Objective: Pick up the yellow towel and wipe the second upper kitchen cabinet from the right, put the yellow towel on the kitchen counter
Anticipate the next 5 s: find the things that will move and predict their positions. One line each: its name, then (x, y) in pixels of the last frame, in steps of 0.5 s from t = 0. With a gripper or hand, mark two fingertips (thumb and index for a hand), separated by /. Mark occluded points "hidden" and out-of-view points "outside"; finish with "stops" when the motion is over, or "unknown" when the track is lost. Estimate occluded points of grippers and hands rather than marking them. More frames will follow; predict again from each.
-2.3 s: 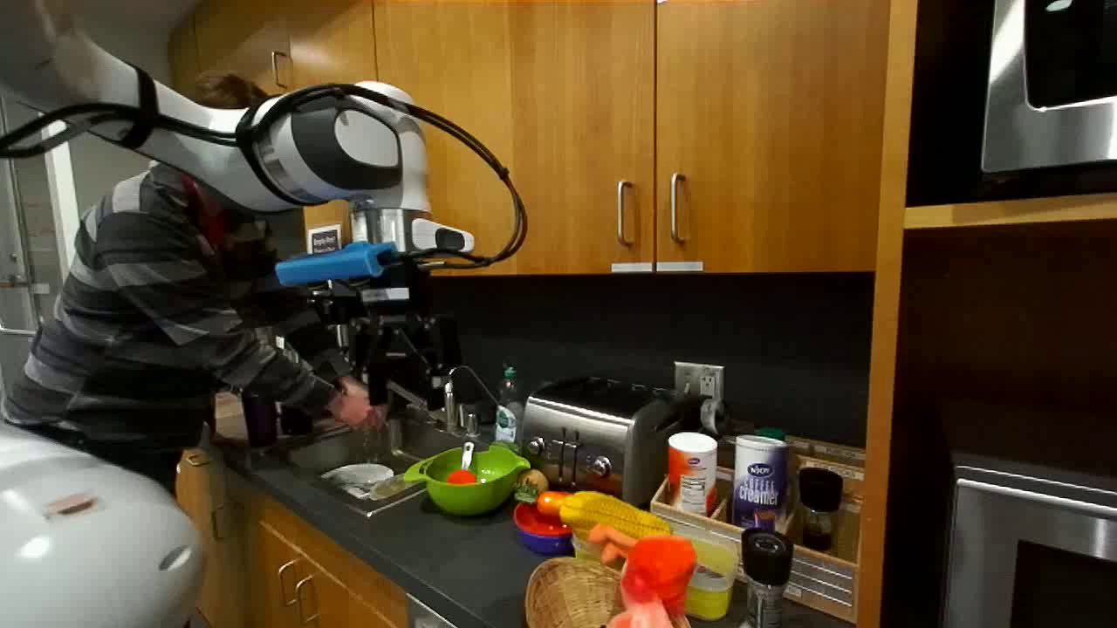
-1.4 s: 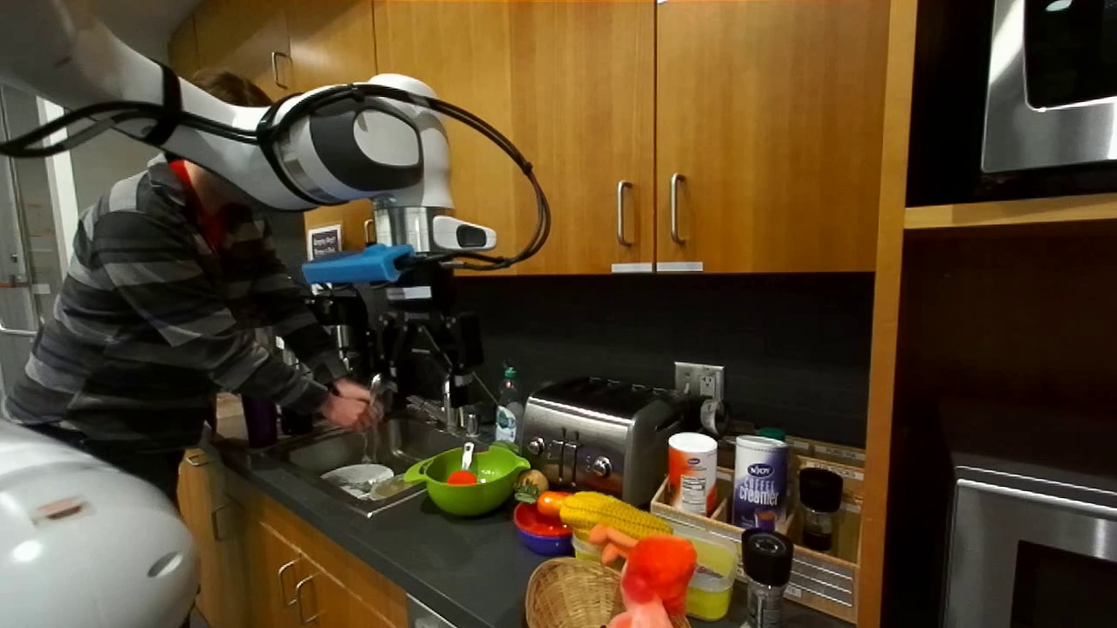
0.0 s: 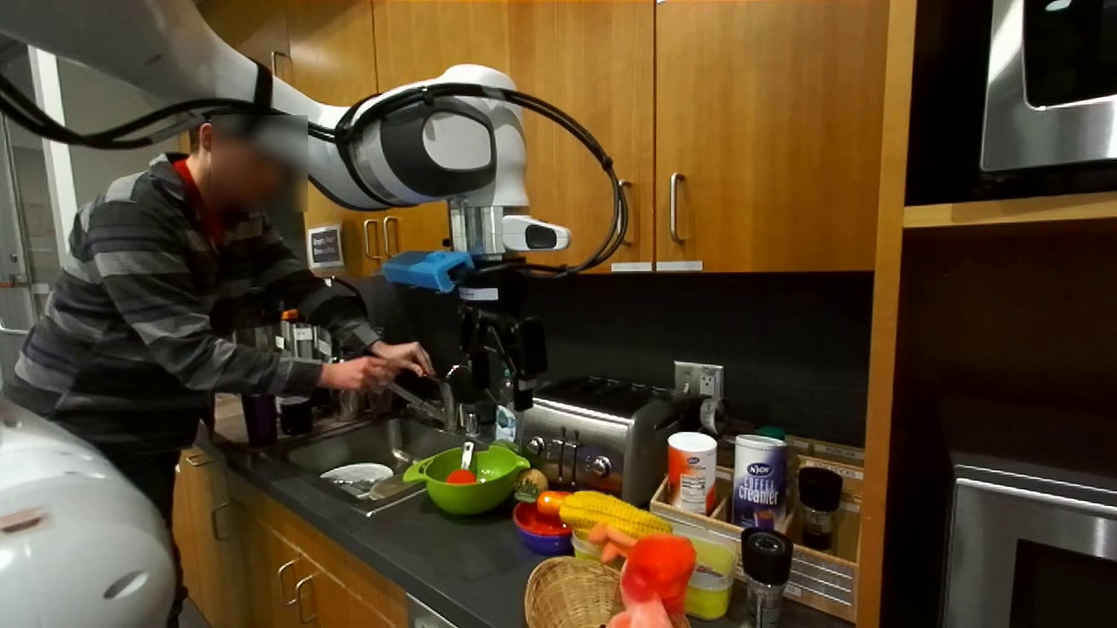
human hand on the left: (387, 365)/(389, 382) (374, 347)/(384, 364) (347, 359)/(358, 360) (273, 360)/(285, 353) (84, 324)/(100, 335) outside outside outside outside outside outside
human hand on the right: (419, 372)/(431, 373) (378, 347)/(395, 354) outside outside (106, 318)/(105, 333) outside outside outside outside outside outside
gripper: (525, 409)/(485, 390) (540, 395)/(503, 376) (574, 394)/(547, 360) (577, 429)/(562, 391) (599, 445)/(588, 408) (618, 473)/(608, 437) (622, 477)/(612, 441) (592, 501)/(586, 463) (582, 519)/(574, 483) (594, 510)/(585, 472) (610, 520)/(603, 480)

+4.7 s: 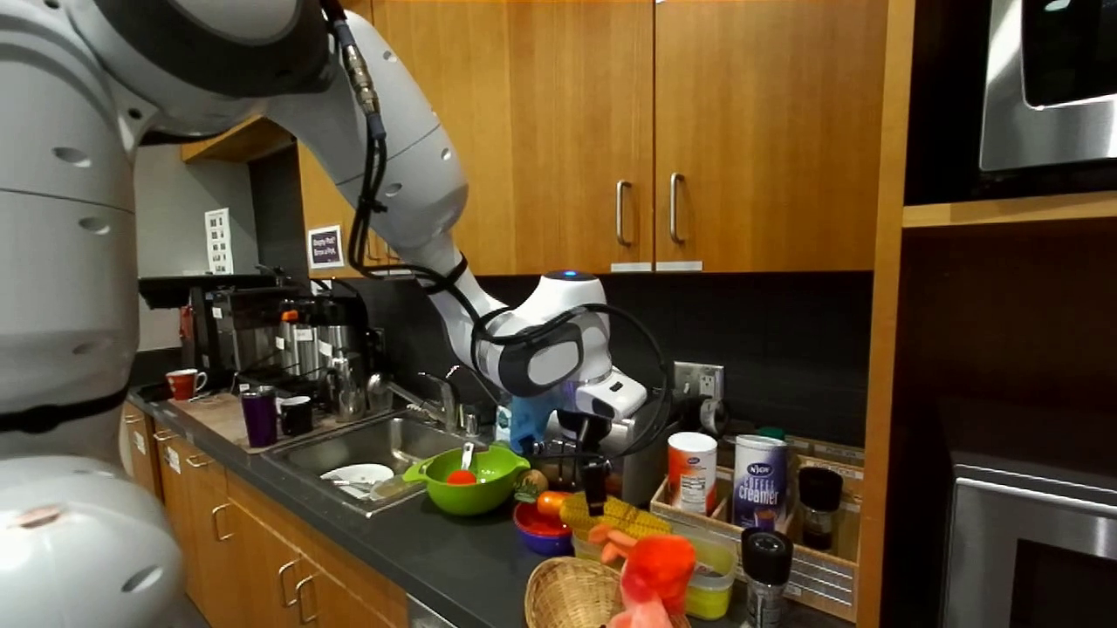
yellow knitted towel: (613, 516) (613, 516) (616, 515) (616, 515) (611, 515) (607, 514) (604, 513) (594, 503) (580, 484) (567, 463) (563, 393)
gripper: (597, 512)/(589, 473) (616, 522)/(610, 481) (645, 516)/(638, 481) (655, 521)/(648, 485) (644, 535)/(639, 497) (638, 535)/(636, 515) (633, 528)/(633, 524) (606, 502)/(606, 499) (582, 474)/(581, 470) (580, 425)/(578, 421) (570, 350)/(567, 347)

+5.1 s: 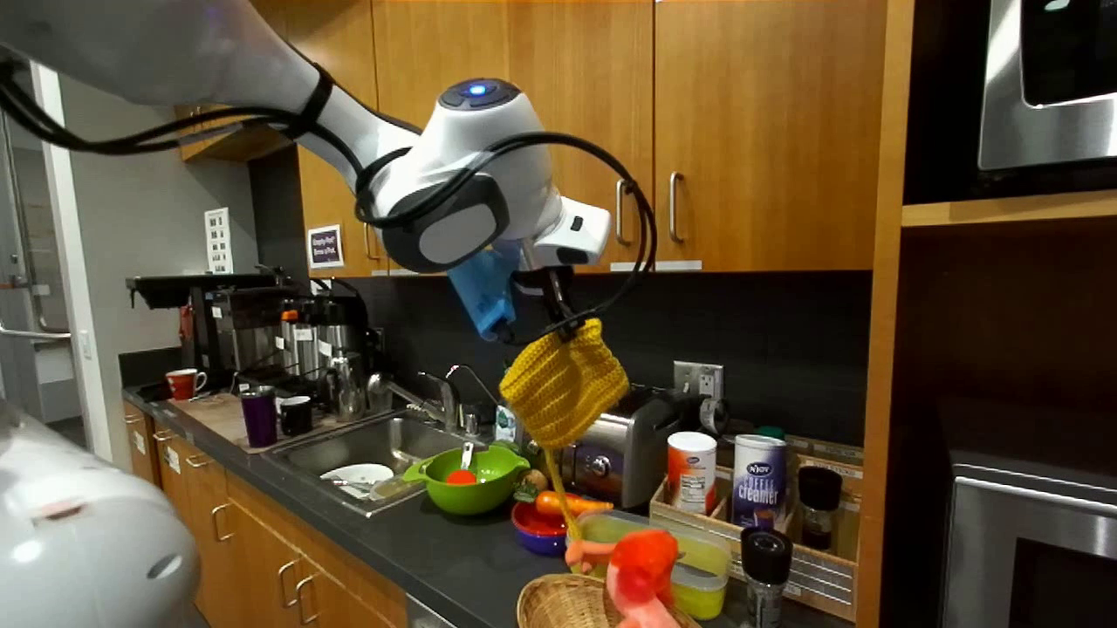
yellow knitted towel: (562, 384) (546, 299) (526, 221) (506, 184) (506, 165) (505, 161) (503, 161) (503, 161) (505, 166) (492, 152) (464, 163)
gripper: (568, 340)/(565, 336) (547, 253)/(544, 250) (519, 169)/(515, 166) (500, 132)/(496, 128) (502, 117)/(499, 114) (503, 109)/(499, 106) (501, 113)/(498, 110) (501, 113)/(498, 110) (502, 120)/(499, 117) (486, 105)/(482, 102) (459, 117)/(455, 114)

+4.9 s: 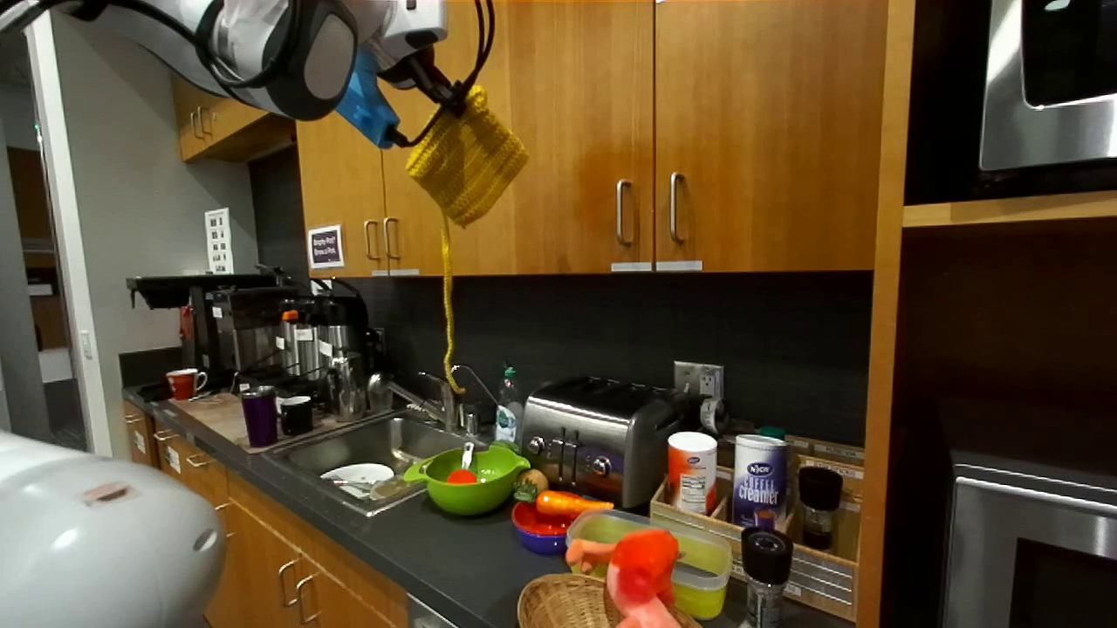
yellow knitted towel: (466, 159) (453, 190) (448, 193) (452, 170) (466, 147) (497, 123) (515, 115) (492, 126) (480, 132) stops
gripper: (460, 114)/(457, 111) (452, 146)/(449, 143) (446, 154)/(442, 151) (451, 124)/(447, 122) (457, 106)/(453, 103) (484, 78)/(481, 75) (519, 62)/(515, 58) (489, 79)/(486, 77) (477, 86)/(473, 83) stops

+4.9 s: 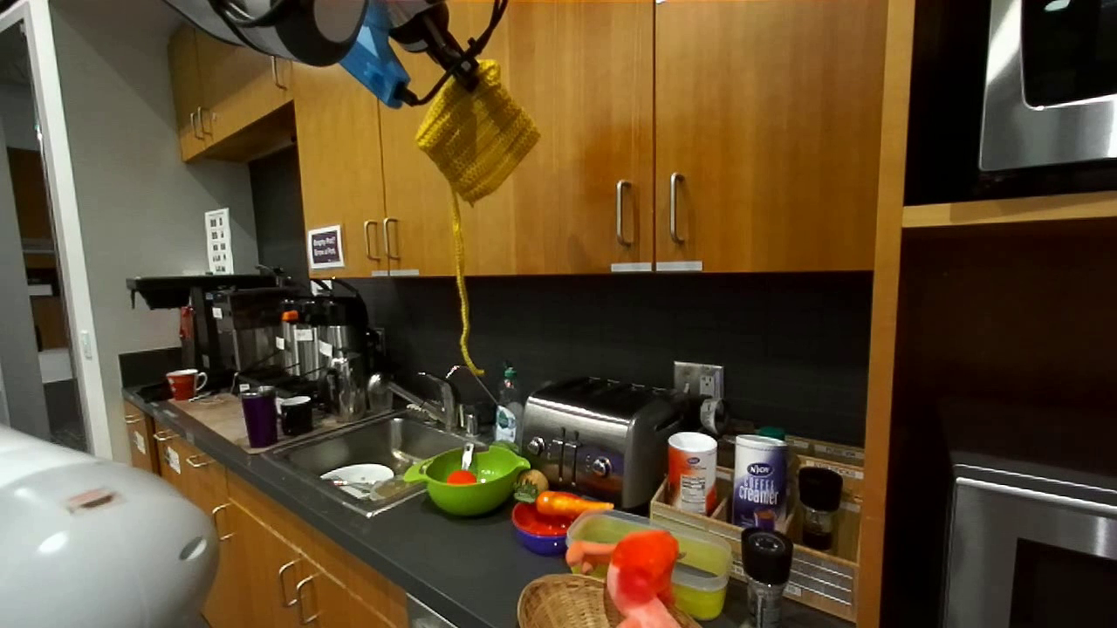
yellow knitted towel: (477, 134) (463, 138) (459, 142) (460, 143) (466, 139) (493, 125) (516, 123) (521, 142) (522, 149) (539, 122) (552, 101)
gripper: (473, 88)/(469, 85) (460, 93)/(457, 90) (455, 97)/(451, 94) (455, 98)/(451, 95) (462, 94)/(458, 91) (490, 76)/(486, 73) (508, 79)/(504, 77) (519, 99)/(516, 98) (505, 131)/(502, 130) (533, 100)/(530, 98) (556, 50)/(553, 49)

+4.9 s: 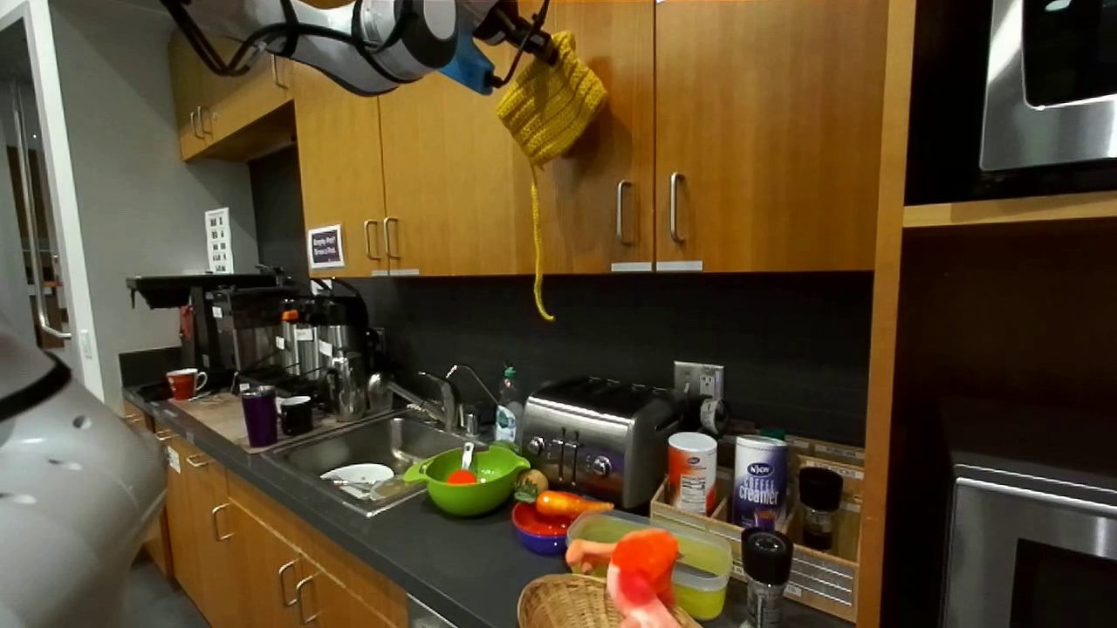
yellow knitted towel: (552, 101) (550, 106) (511, 165) (511, 167) (539, 131) (536, 138) (525, 152) (541, 122) (549, 103) (529, 134) (509, 177)
gripper: (553, 60)/(549, 58) (549, 65)/(546, 63) (509, 133)/(506, 132) (519, 127)/(517, 125) (559, 65)/(556, 64) (533, 104)/(530, 102) (524, 127)/(522, 125) (550, 66)/(547, 64) (549, 65)/(546, 63) (534, 93)/(531, 91) (516, 133)/(514, 131)

